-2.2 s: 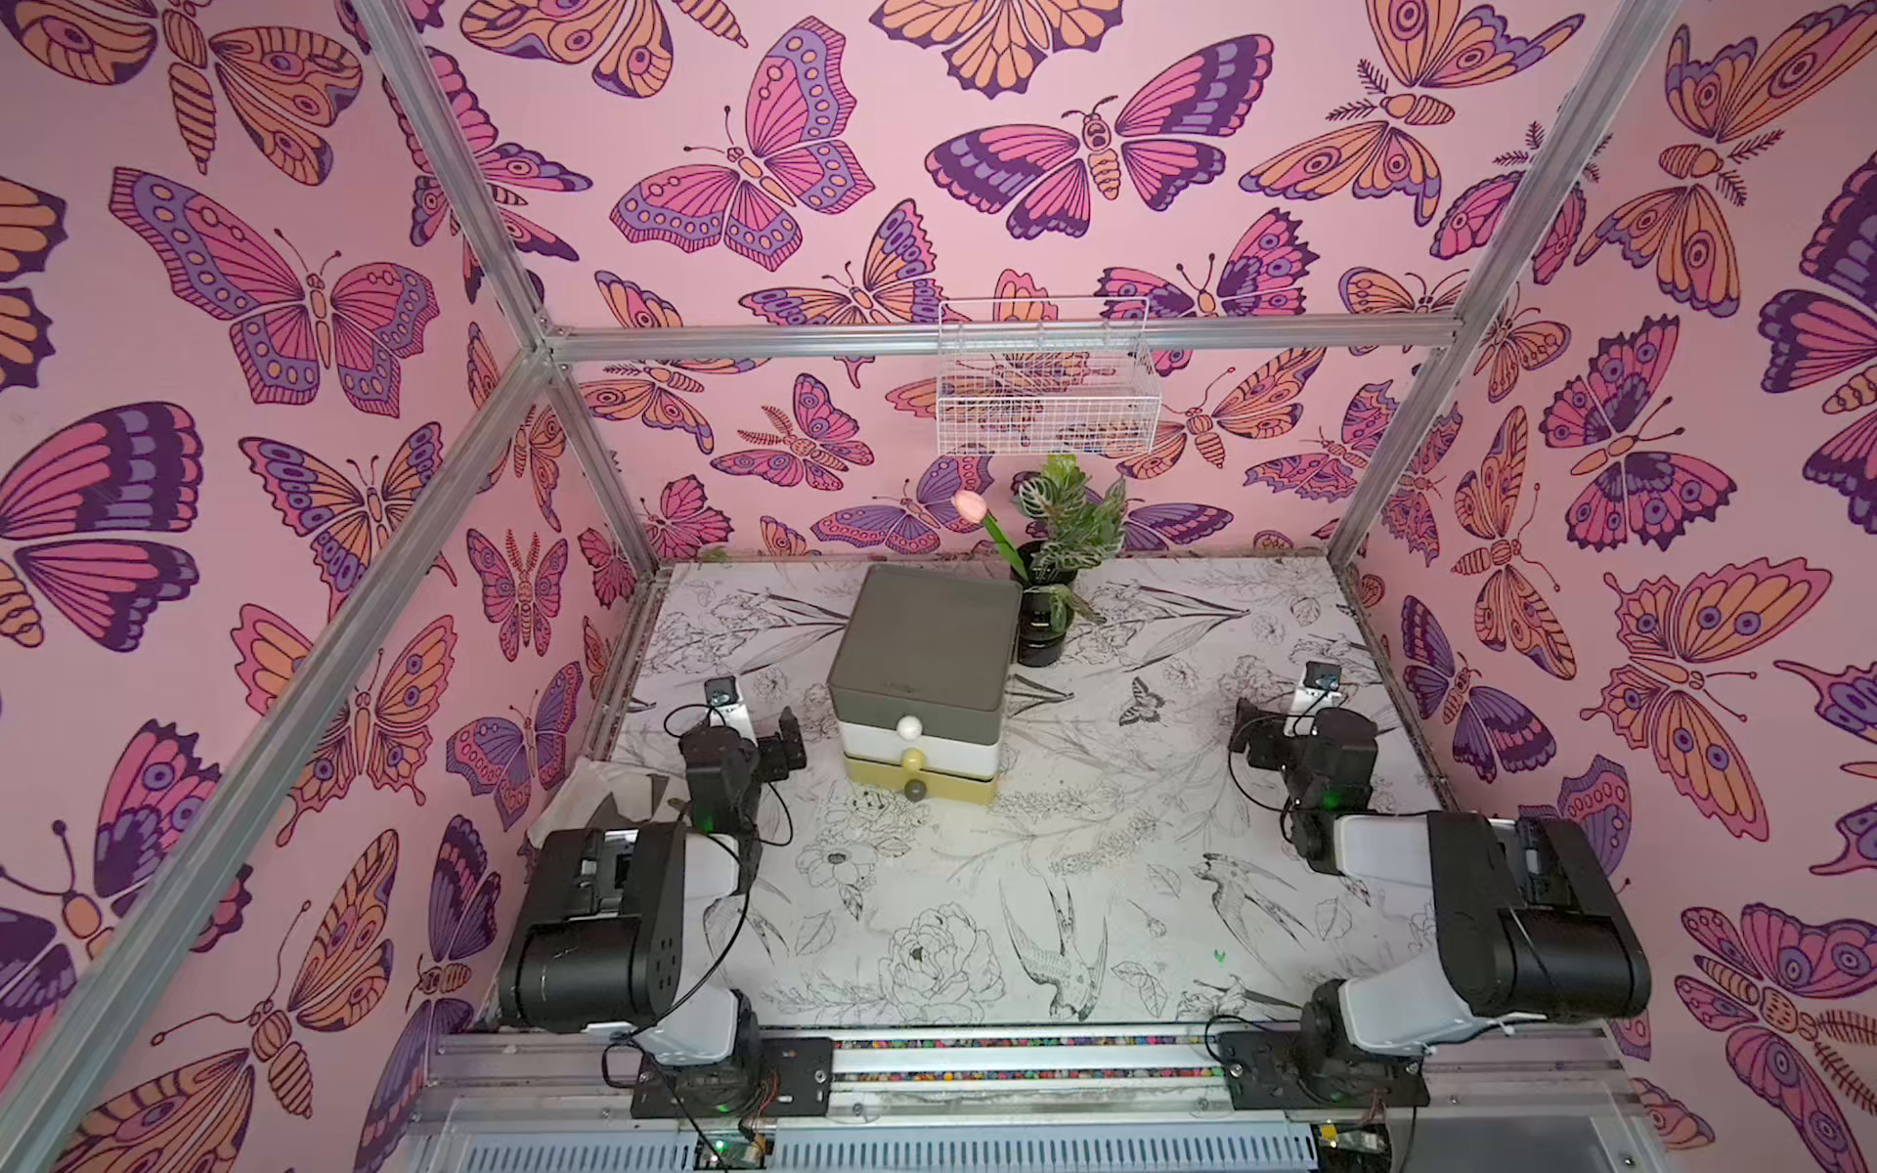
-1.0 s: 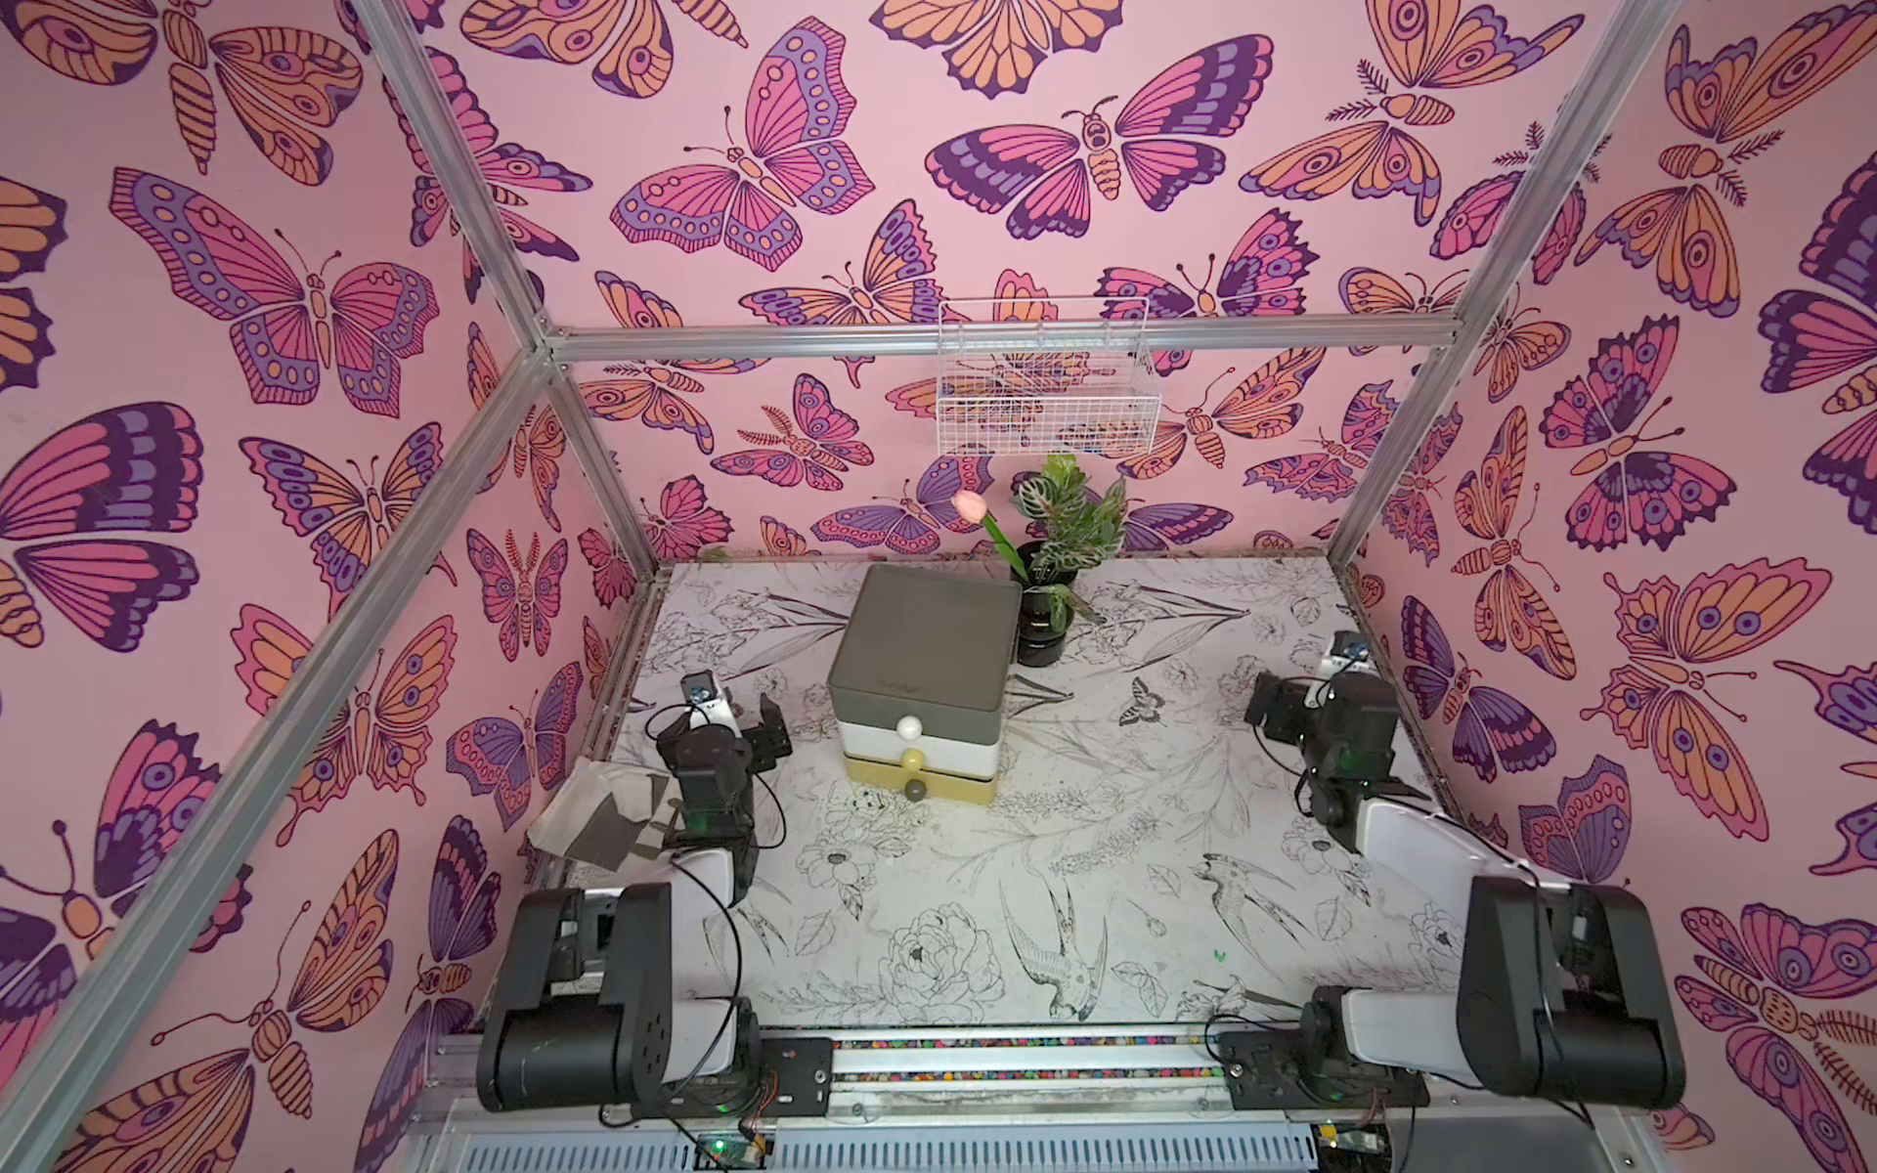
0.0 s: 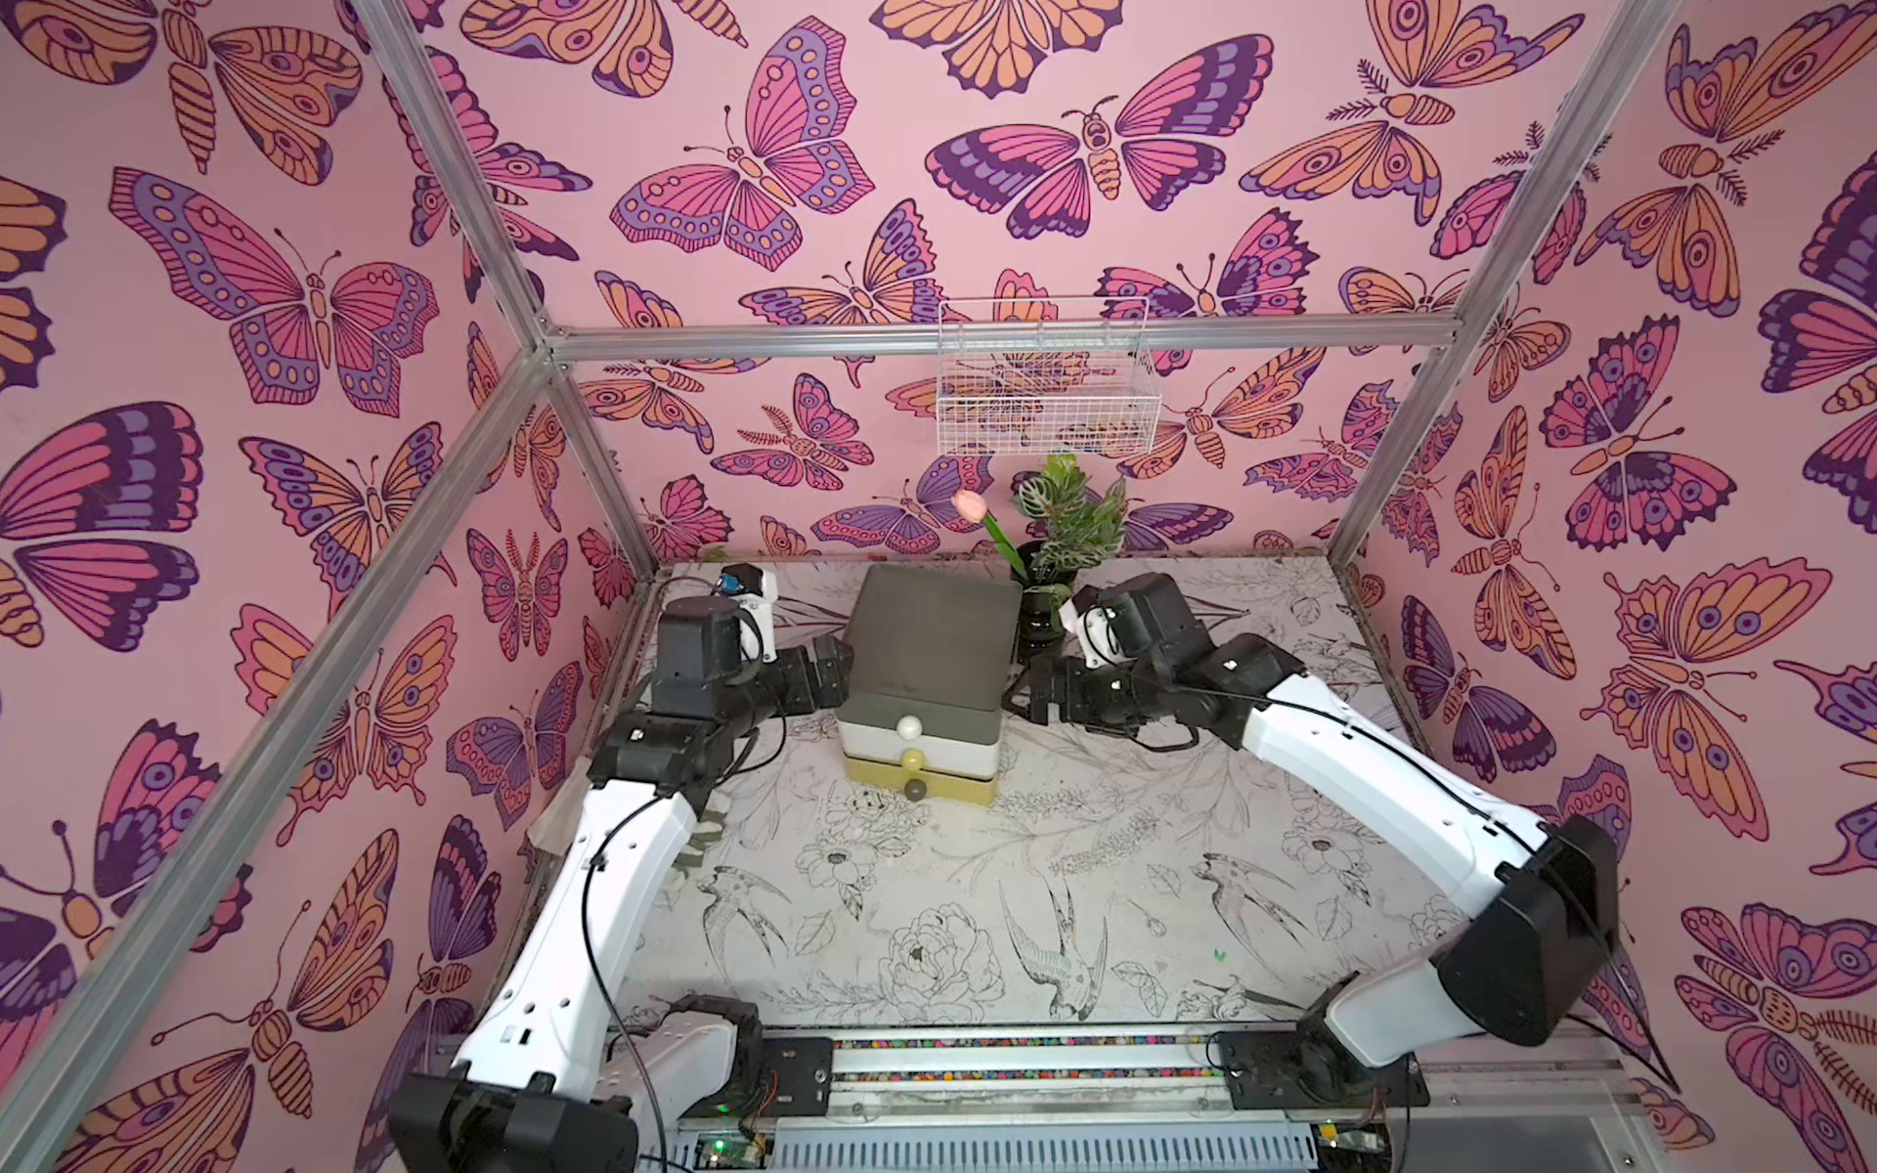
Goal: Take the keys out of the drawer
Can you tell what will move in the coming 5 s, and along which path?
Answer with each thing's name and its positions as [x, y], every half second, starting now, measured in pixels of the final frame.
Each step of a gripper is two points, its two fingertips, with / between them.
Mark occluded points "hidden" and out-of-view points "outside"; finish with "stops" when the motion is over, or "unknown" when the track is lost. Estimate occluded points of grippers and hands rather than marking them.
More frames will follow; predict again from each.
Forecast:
small three-drawer cabinet: [924, 680] [934, 684] [946, 688] [964, 694] stops
grey-green drawer with white knob: [921, 672] [934, 675] [948, 679] [965, 686] stops
robot's left gripper: [776, 661]/[852, 651] [828, 663]/[892, 653] [849, 675]/[914, 666] [888, 715]/[954, 706] [884, 723]/[951, 715] [865, 708]/[931, 699] [882, 725]/[943, 716] stops
robot's right gripper: [1005, 701]/[1065, 713] [980, 681]/[1041, 697] [982, 678]/[1044, 693] [992, 664]/[1053, 680] [994, 648]/[1059, 658] [1051, 755]/[1102, 769] [982, 767]/[1019, 789] [973, 745]/[1009, 762] [979, 750]/[1008, 770] [970, 740]/[993, 759] [968, 735]/[980, 746]

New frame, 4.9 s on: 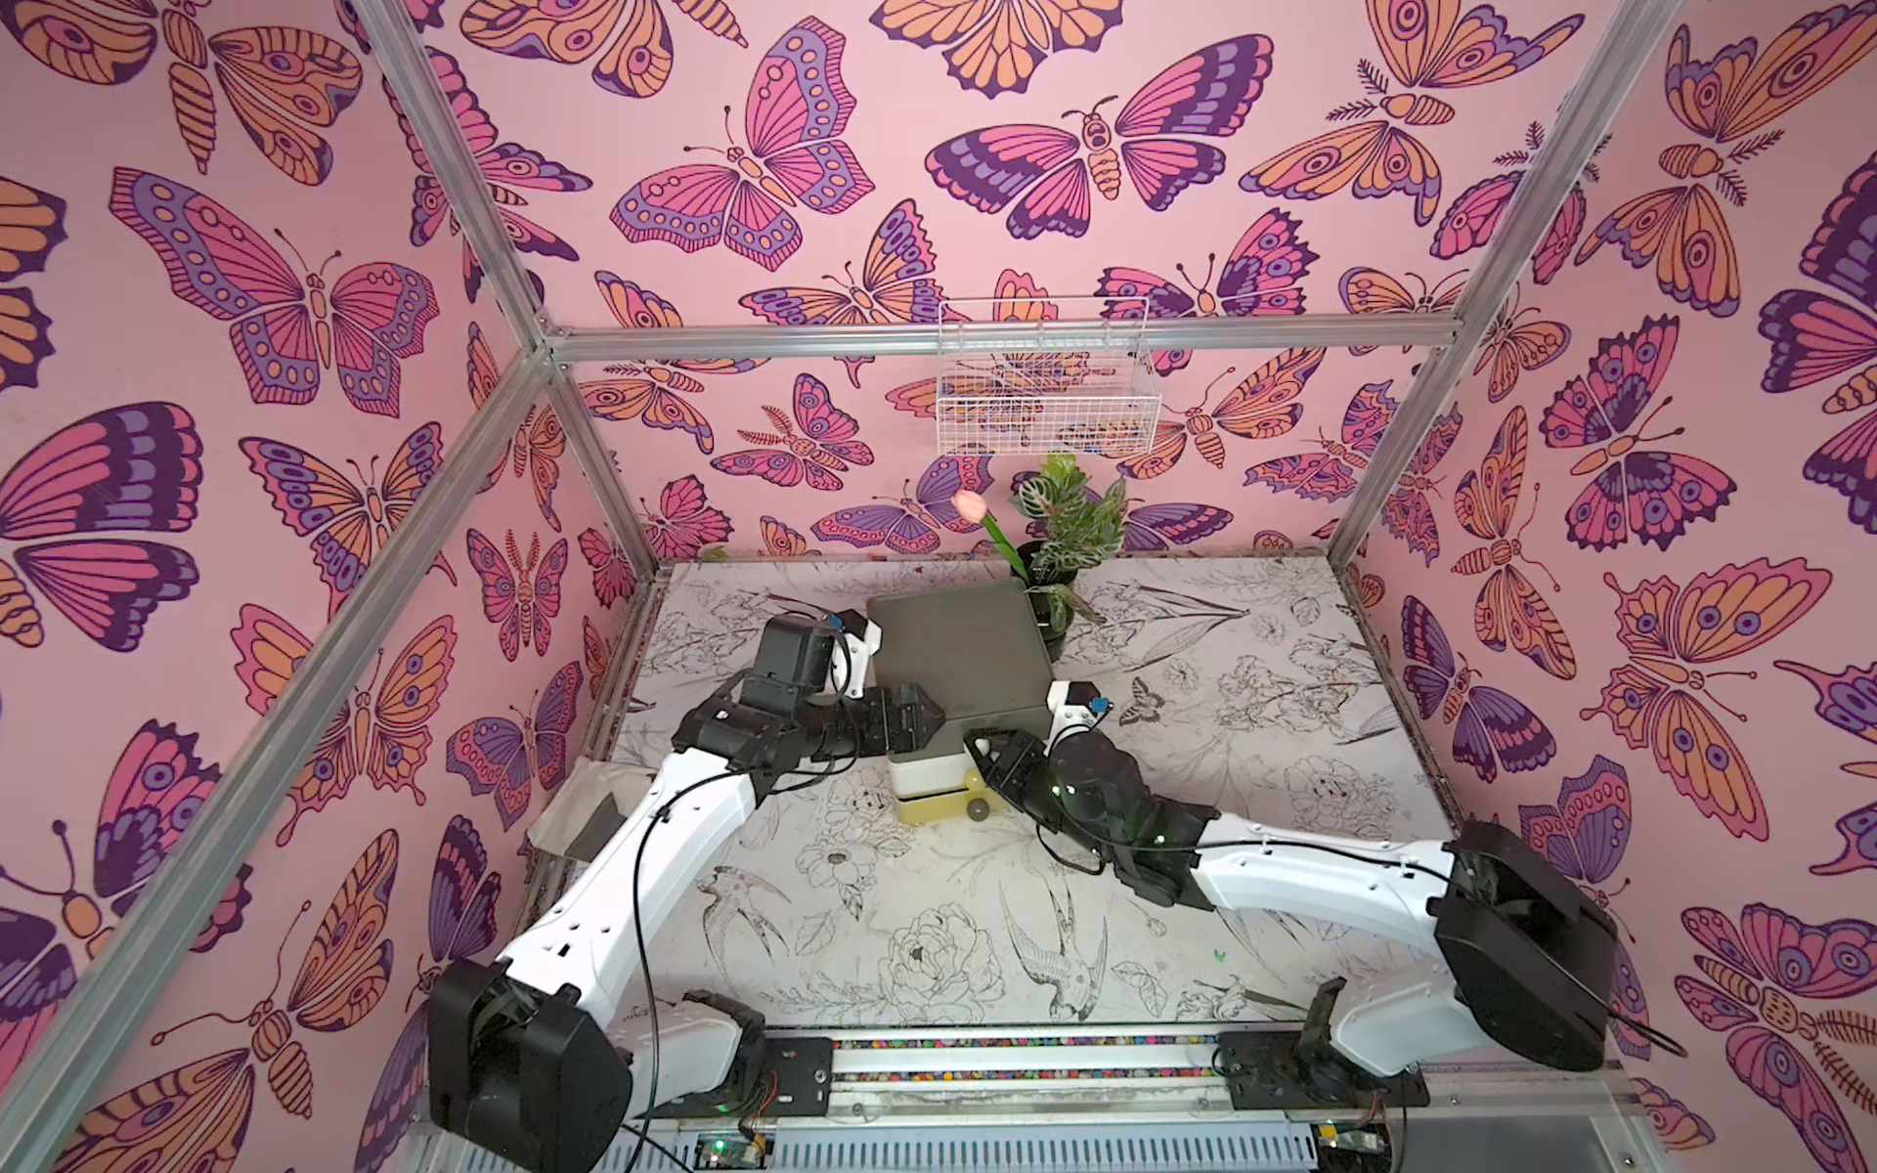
grey-green drawer with white knob: [971, 689] [974, 707] [983, 748] [989, 775] [992, 788] stops
key with yellow tag: hidden hidden [965, 774] [968, 802] stops
robot's right gripper: [969, 735]/[981, 746] [976, 757]/[989, 767] [996, 805]/[1009, 813] [992, 842]/[1007, 849] [997, 850]/[1023, 861] [1027, 854]/[1075, 870] [1054, 784]/[1115, 792] [953, 773]/[1018, 774] [936, 831]/[1001, 827] [948, 844]/[1012, 839] [947, 845]/[1012, 840]

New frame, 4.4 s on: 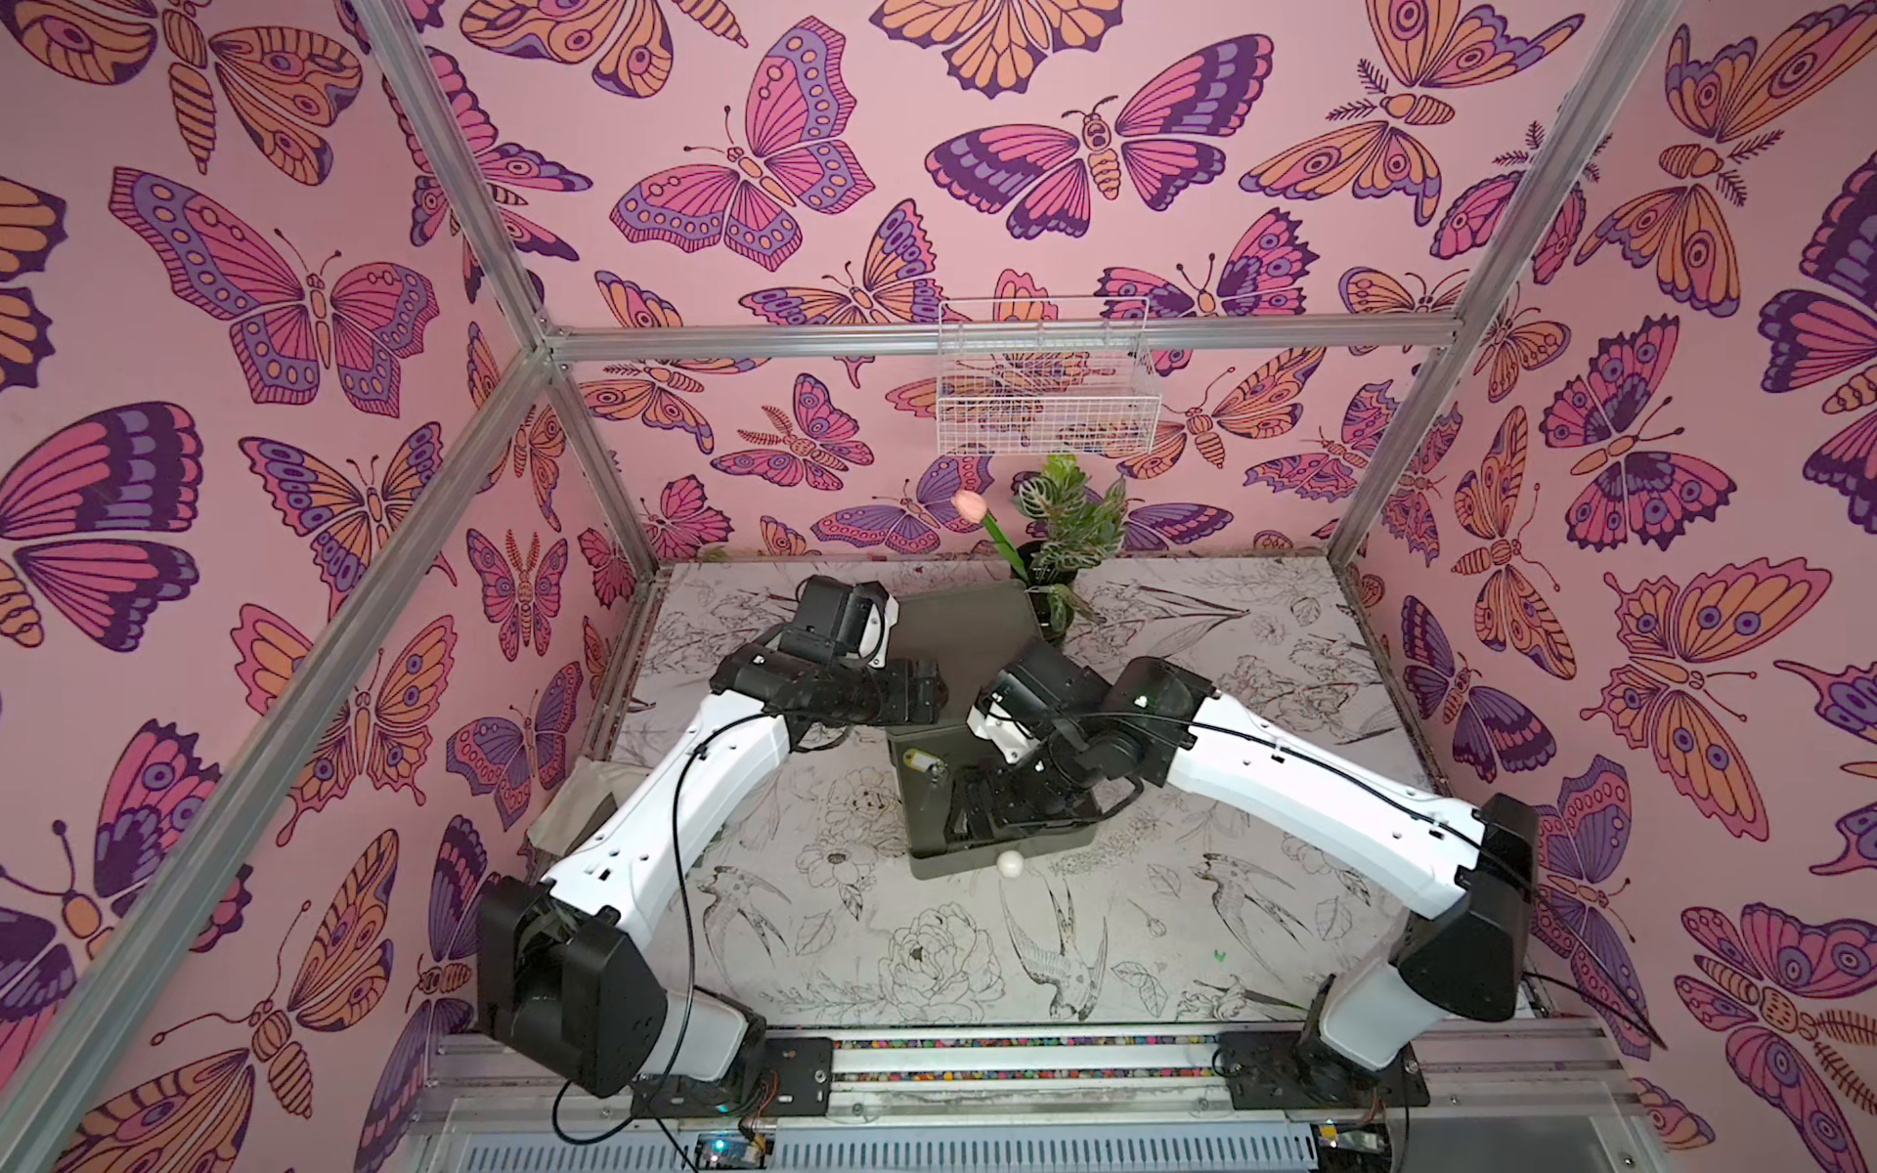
robot's left gripper: [881, 699]/[950, 696] [884, 697]/[952, 694] [878, 703]/[947, 701] [876, 708]/[944, 706] [856, 716]/[928, 712] [805, 727]/[886, 716] [788, 729]/[872, 717] [792, 730]/[876, 720] [790, 740]/[874, 729] [787, 744]/[871, 732] [810, 737]/[891, 725]
robot's right gripper: [946, 839]/[1010, 835] [947, 847]/[1011, 842] [960, 815]/[1025, 804] [925, 777]/[978, 767] [914, 788]/[961, 773] [916, 770]/[960, 759] [918, 779]/[955, 768] [920, 771]/[954, 762] [935, 763]/[945, 760] [959, 756]/[965, 755] [973, 750]/[979, 748]

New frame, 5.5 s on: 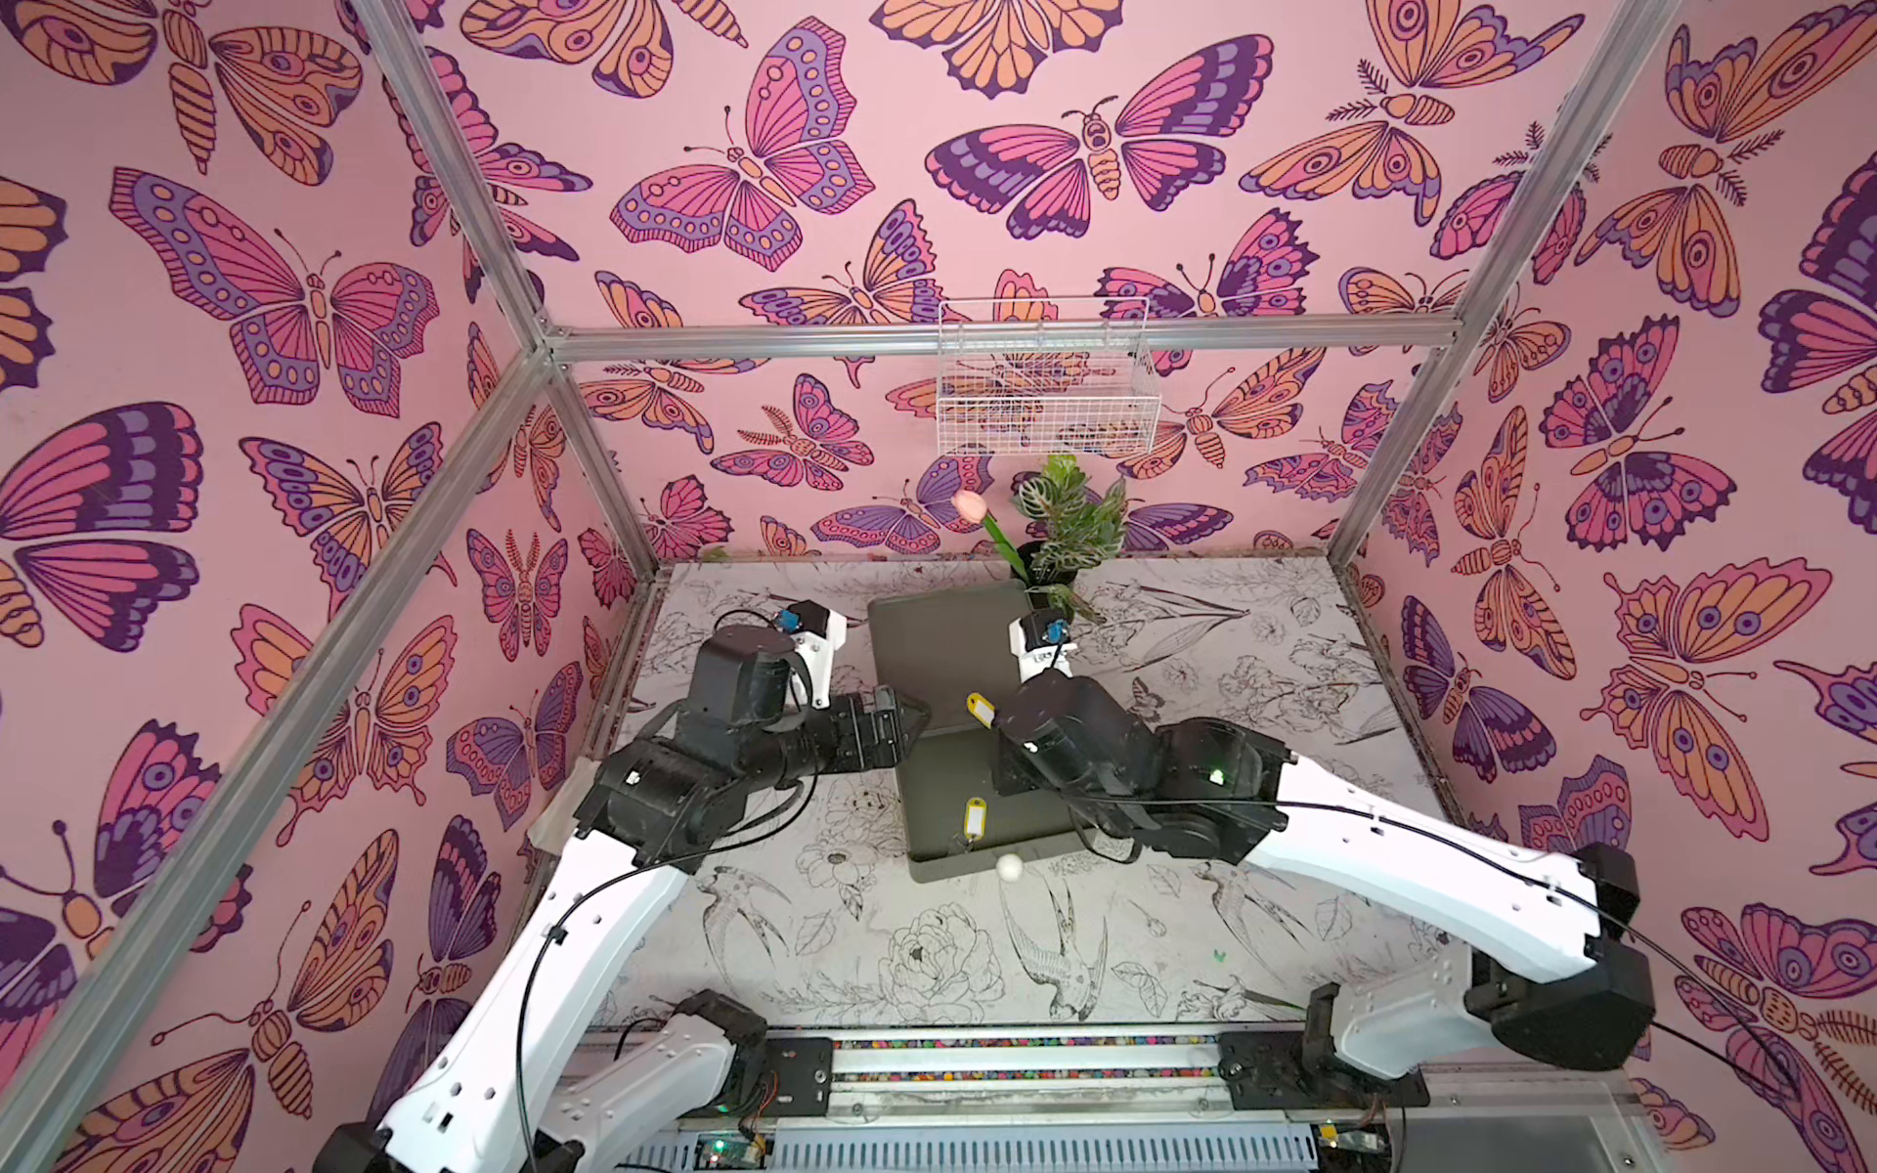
key with yellow tag: [982, 713] [1087, 685] [1183, 703] [1193, 752] [1202, 801] [1185, 830] stops
robot's left gripper: [859, 720]/[930, 712] [921, 715]/[978, 701] [944, 743]/[1000, 726] [959, 740]/[1015, 723] [946, 727]/[1003, 716] [893, 732]/[958, 715] [878, 729]/[943, 709] [850, 735]/[919, 724] [816, 780]/[887, 776] [811, 785]/[883, 783] [806, 794]/[878, 793]
robot's right gripper: [996, 715]/[1002, 714] [1101, 662]/[1108, 662] [1220, 692]/[1225, 694] [1227, 738]/[1231, 741] [1212, 794]/[1216, 797] [1191, 821]/[1197, 825] [1194, 819]/[1219, 834] [1091, 721]/[1141, 726] [978, 806]/[1031, 794] [947, 839]/[997, 821] [952, 837]/[993, 822]

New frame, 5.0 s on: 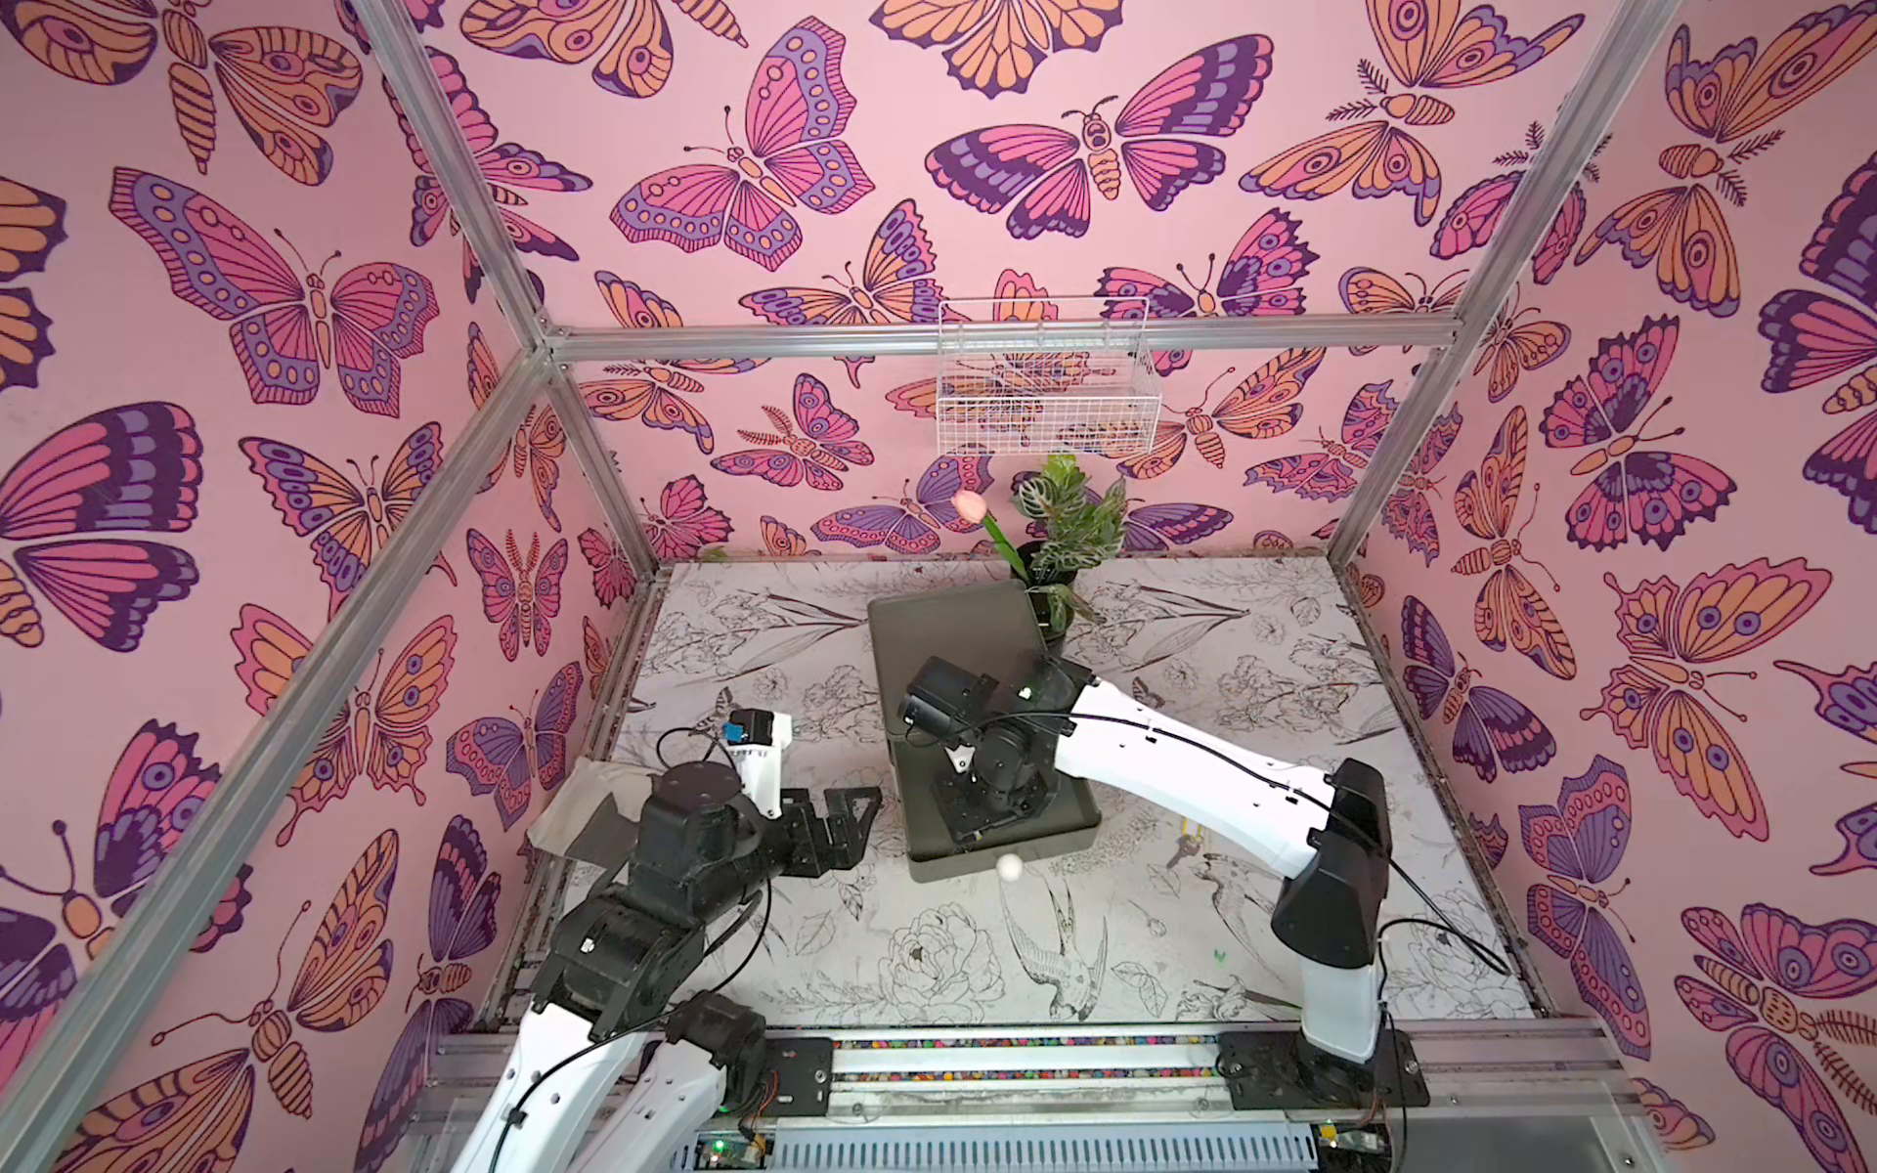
key with yellow tag: [974, 815] [974, 815] [980, 804] [980, 795] hidden hidden hidden hidden hidden [1135, 724] hidden
robot's left gripper: [806, 794]/[878, 793] [807, 797]/[878, 794] [808, 798]/[879, 793] [808, 798]/[879, 793] [809, 803]/[880, 796] [808, 806]/[879, 799] [808, 811]/[878, 804] [807, 819]/[878, 812] [807, 820]/[878, 812] [825, 780]/[893, 774] [874, 756]/[938, 755]
robot's right gripper: [952, 837]/[993, 822] [973, 820]/[983, 816] [991, 779]/[993, 778] [999, 768]/[1000, 768] [969, 808]/[1011, 796] [969, 813]/[995, 806] [973, 816]/[984, 813] [982, 808]/[983, 808] [986, 786]/[987, 786] [1039, 732]/[1041, 732] [1220, 780]/[1221, 780]

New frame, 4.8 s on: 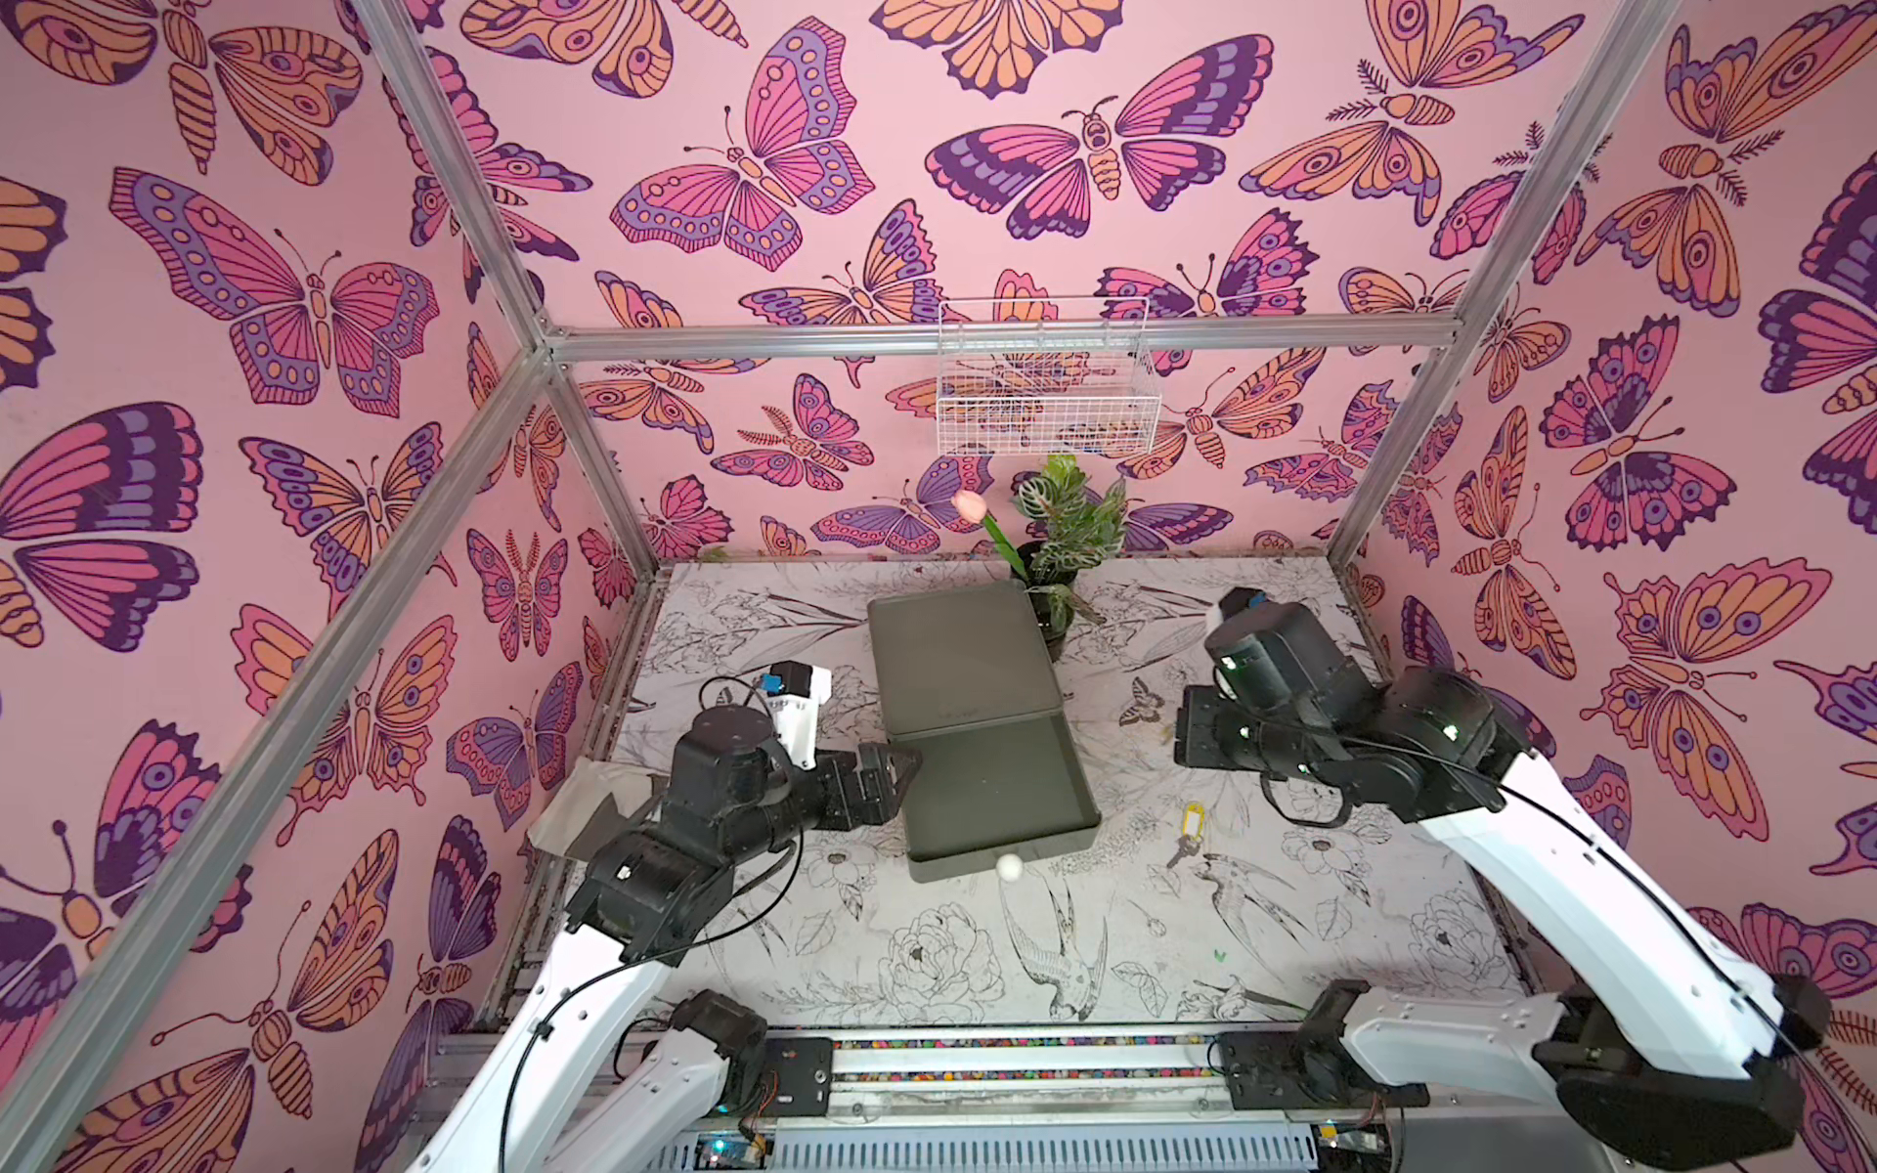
robot's left gripper: [855, 758]/[920, 755] [883, 757]/[947, 756] [887, 760]/[950, 757] [888, 760]/[951, 758] [883, 768]/[947, 765] [875, 774]/[939, 770] [870, 772]/[934, 768] [860, 775]/[925, 770] [856, 778]/[923, 773] [853, 655]/[922, 640] [919, 658]/[969, 626]
robot's right gripper: [1178, 722]/[1180, 723] [1227, 838]/[1229, 838] [1216, 861]/[1218, 861] [1216, 863]/[1217, 864] [1231, 869]/[1232, 869] [1235, 863]/[1236, 864] [1227, 839]/[1228, 840] [1223, 832]/[1224, 833] [1214, 816]/[1249, 834] [1189, 734]/[1218, 753] [1067, 830]/[1094, 830]

